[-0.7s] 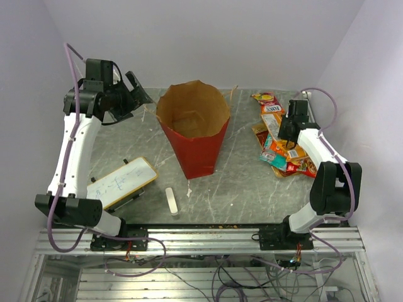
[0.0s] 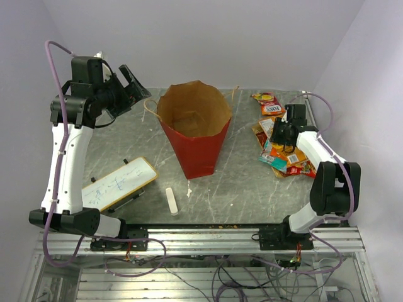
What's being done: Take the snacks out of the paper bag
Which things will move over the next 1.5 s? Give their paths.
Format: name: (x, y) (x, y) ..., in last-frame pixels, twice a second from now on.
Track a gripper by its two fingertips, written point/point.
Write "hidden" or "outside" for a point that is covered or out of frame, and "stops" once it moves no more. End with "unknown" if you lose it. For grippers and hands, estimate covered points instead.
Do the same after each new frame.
robot's left gripper: (131, 107)/(149, 93) (134, 107)/(152, 94) (127, 98)/(147, 88) (99, 94)/(125, 92)
robot's right gripper: (271, 140)/(278, 142) (270, 137)/(286, 140) (267, 90)/(285, 97) (313, 92)/(333, 104)

